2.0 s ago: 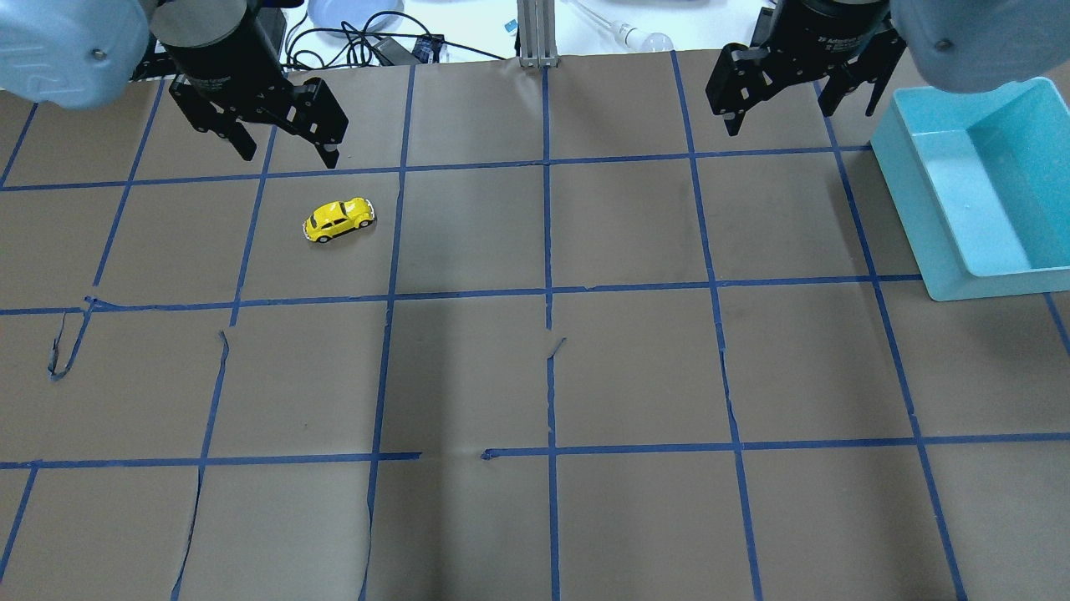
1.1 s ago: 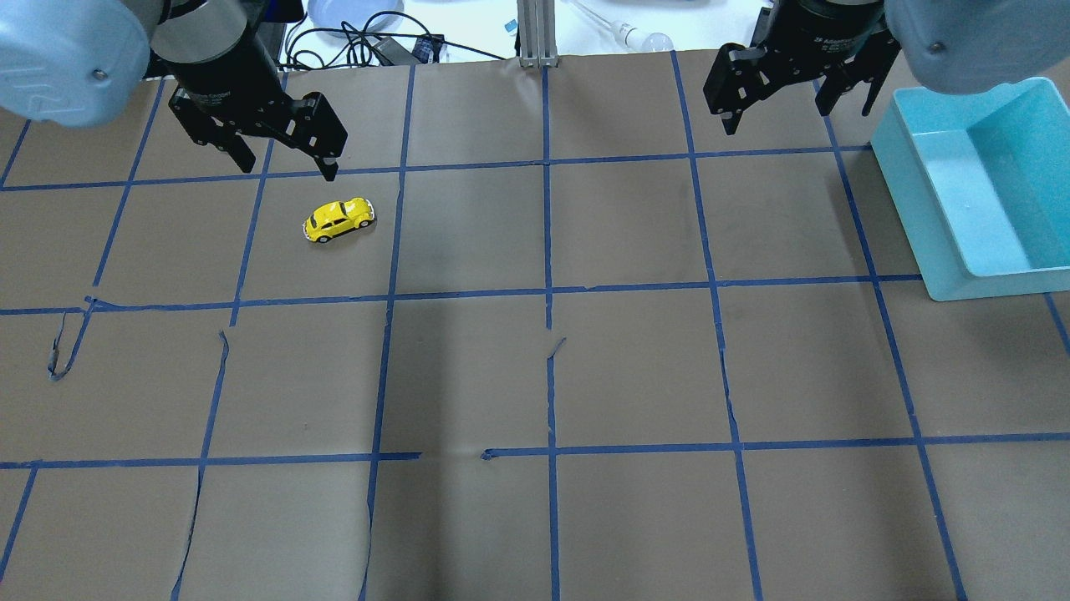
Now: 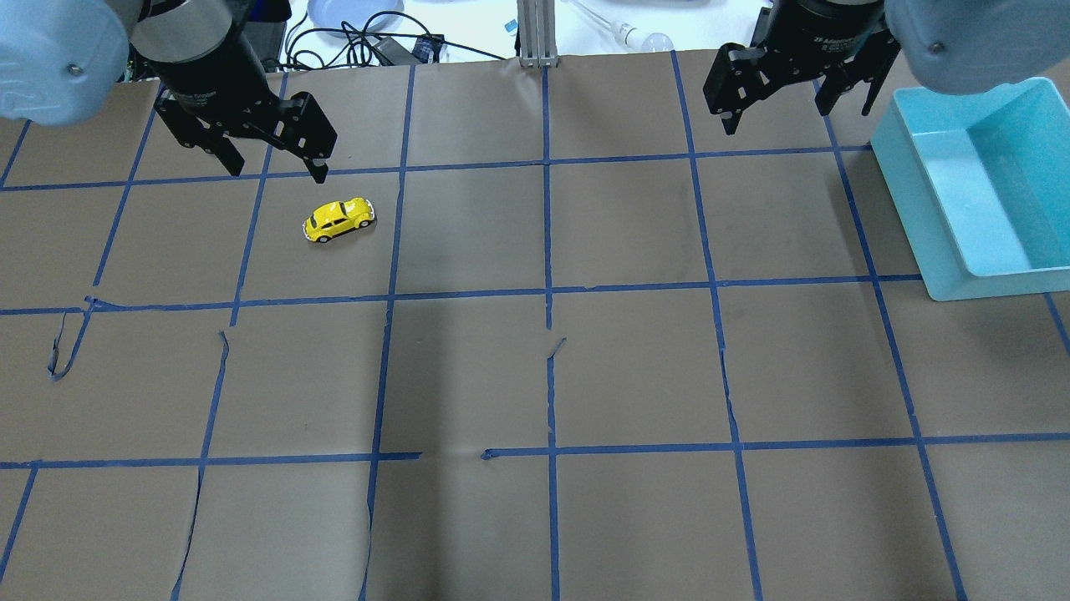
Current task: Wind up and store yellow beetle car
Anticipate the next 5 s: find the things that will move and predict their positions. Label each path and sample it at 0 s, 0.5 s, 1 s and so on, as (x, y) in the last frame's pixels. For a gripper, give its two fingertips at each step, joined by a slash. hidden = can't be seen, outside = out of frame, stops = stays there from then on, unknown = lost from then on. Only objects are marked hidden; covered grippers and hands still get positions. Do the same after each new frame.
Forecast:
robot's left gripper: (244, 172)/(321, 177) (244, 172)/(321, 178) (245, 172)/(322, 176) (241, 171)/(320, 158) (252, 168)/(314, 126) (274, 196)/(304, 139) (314, 211)/(313, 158) (338, 221)/(325, 176) (348, 234)/(334, 193) (351, 239)/(338, 201) (349, 222)/(342, 202)

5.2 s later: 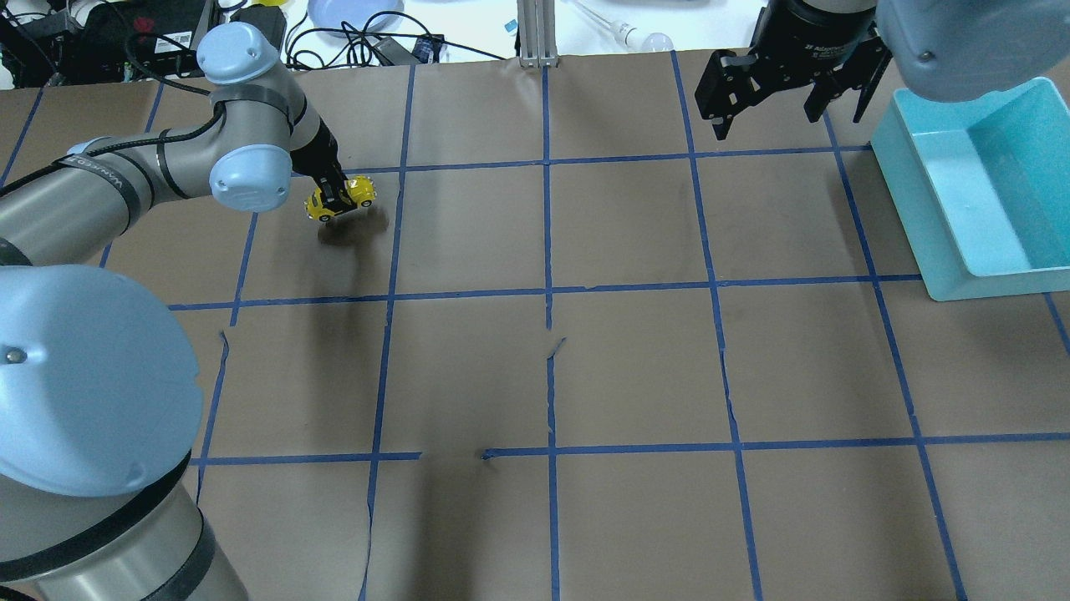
yellow beetle toy car: (339, 199) (387, 193) (401, 194) (391, 201) (381, 208) (359, 213) (326, 214) (303, 215) (334, 218) (438, 220) (722, 226)
robot's left gripper: (351, 208)/(344, 188) (400, 194)/(395, 173) (415, 211)/(416, 188) (410, 219)/(414, 197) (395, 223)/(398, 202) (363, 223)/(366, 201) (331, 224)/(335, 202) (301, 229)/(307, 207) (293, 229)/(300, 198) (274, 200)/(286, 156) (190, 140)/(232, 96)

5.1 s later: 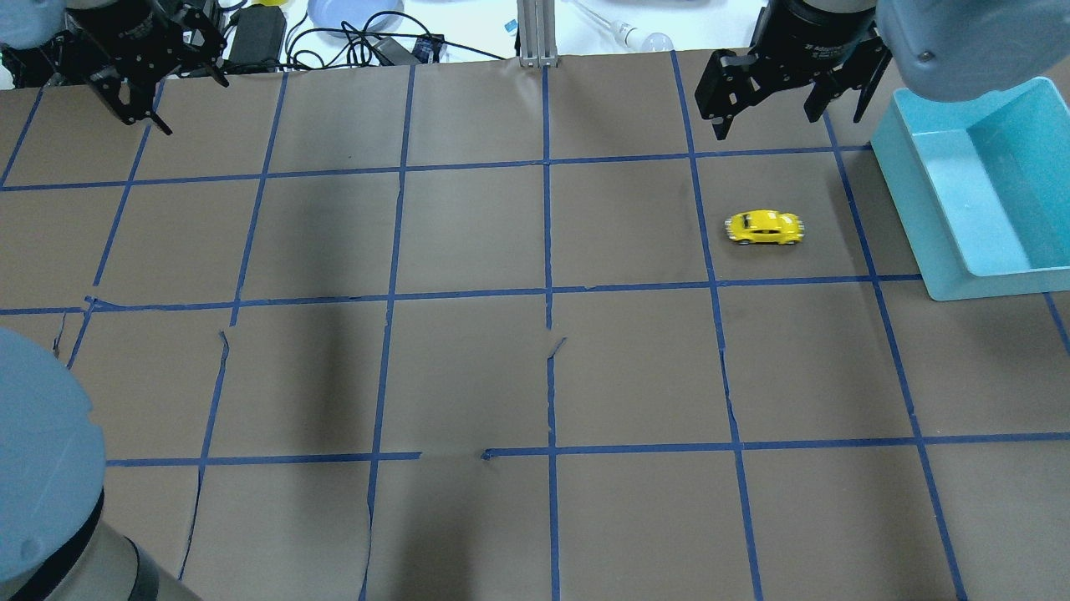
yellow beetle toy car: (764, 227) (812, 234) (844, 239) (844, 239) (844, 239) (844, 239) (844, 239) (844, 239) (844, 239) (853, 223) (881, 173)
robot's left gripper: (173, 131)/(221, 88) (85, 90)/(167, 60) (124, 81)/(215, 63) (226, 102)/(310, 95) (234, 131)/(314, 130) (232, 135)/(312, 137) (231, 134)/(311, 135) (229, 133)/(309, 134) (224, 133)/(304, 133) (222, 132)/(302, 132) (216, 131)/(296, 130)
robot's right gripper: (723, 128)/(806, 114) (723, 128)/(806, 114) (724, 127)/(806, 112) (740, 135)/(808, 104) (805, 166)/(836, 120) (849, 203)/(842, 154) (852, 239)/(830, 191) (861, 254)/(837, 207) (857, 256)/(834, 211) (852, 243)/(841, 220) (888, 186)/(877, 161)

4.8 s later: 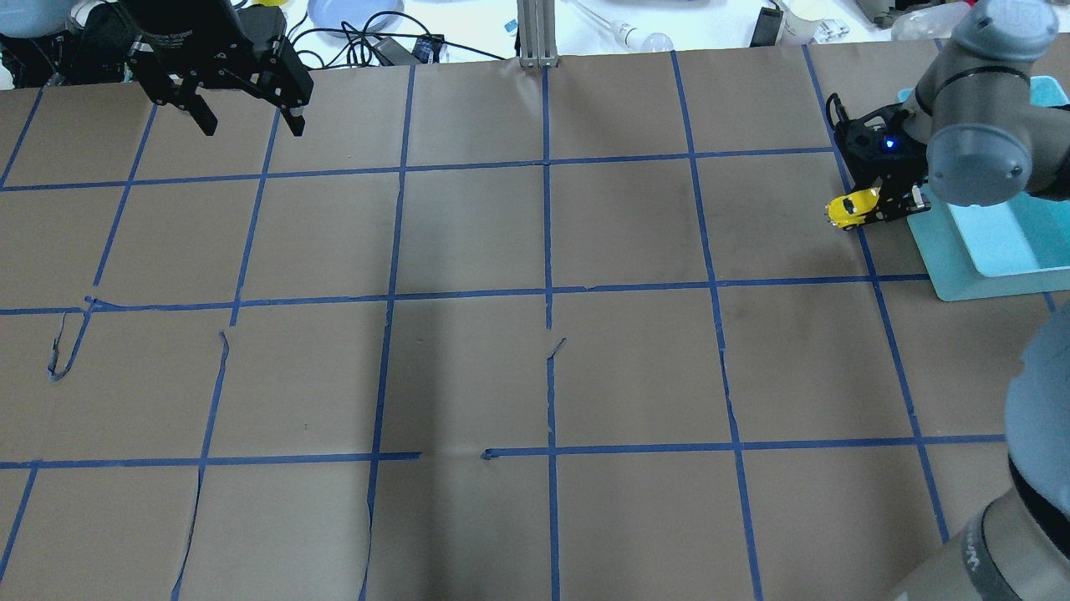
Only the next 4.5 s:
yellow beetle toy car: (863, 205) (925, 158) (989, 164) (1008, 202) (999, 216) (992, 228) stops
robot's right gripper: (869, 216)/(858, 192) (926, 151)/(916, 124) (1008, 180)/(995, 155) (1016, 217)/(1002, 193) (1006, 228)/(991, 204) (1015, 214)/(1000, 179) (959, 170)/(959, 115) (803, 150)/(830, 95) (683, 170)/(747, 134) (696, 173)/(773, 148)

